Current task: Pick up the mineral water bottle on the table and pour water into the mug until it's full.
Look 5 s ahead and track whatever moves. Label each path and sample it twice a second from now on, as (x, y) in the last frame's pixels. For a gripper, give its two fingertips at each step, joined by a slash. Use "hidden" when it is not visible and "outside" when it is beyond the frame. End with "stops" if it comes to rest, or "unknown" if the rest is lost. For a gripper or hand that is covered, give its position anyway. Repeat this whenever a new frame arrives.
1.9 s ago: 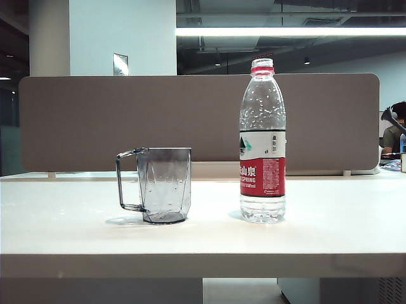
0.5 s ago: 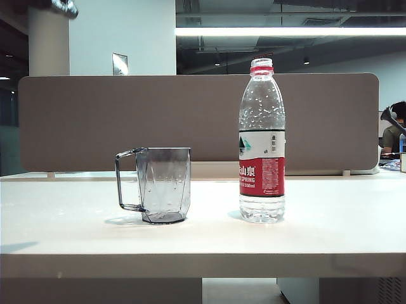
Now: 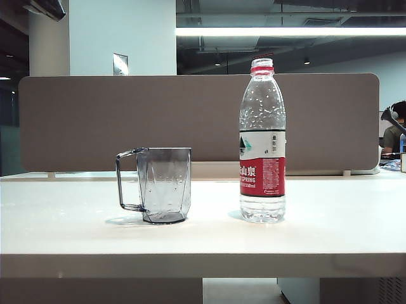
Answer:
robot's right gripper: outside outside outside outside outside (386, 28)/(387, 28) (398, 117)/(398, 117) (315, 129)/(365, 135) (247, 157)/(294, 162) (239, 163)/(269, 166) (248, 165)/(265, 161)

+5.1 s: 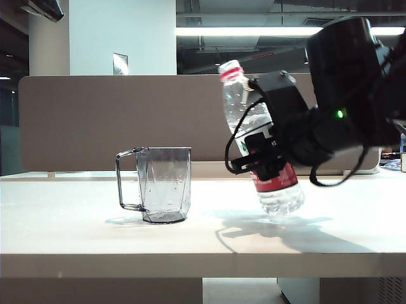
clear water bottle with red label: (259, 139) (252, 116) (260, 123) (266, 118) (264, 112) (264, 113) (263, 113) (263, 108) (258, 102) (249, 100) (262, 111)
robot's right gripper: (248, 164)/(264, 159) (254, 136)/(263, 122) (269, 141)/(274, 125) (276, 127)/(278, 110) (276, 124)/(276, 107) (277, 124)/(275, 106) (277, 120)/(274, 103) (277, 116)/(274, 99) (274, 111)/(271, 93) (258, 117)/(264, 101) (247, 126)/(265, 125)

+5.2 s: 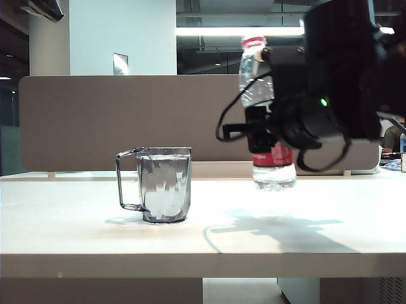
clear water bottle with red label: (266, 115) (274, 140) stops
robot's left gripper: (57, 13)/(57, 13) (57, 13)/(57, 13) (57, 13)/(57, 13) (57, 13)/(57, 13) (57, 14)/(57, 14) (57, 14)/(57, 14) (57, 14)/(57, 14) (57, 14)/(57, 14) (57, 14)/(57, 14) (47, 10)/(47, 10) outside
robot's right gripper: (253, 138)/(272, 137) (258, 165)/(277, 165) (241, 171)/(289, 172) (265, 161)/(320, 162) (333, 124)/(334, 124) (380, 160)/(381, 160) outside outside outside stops

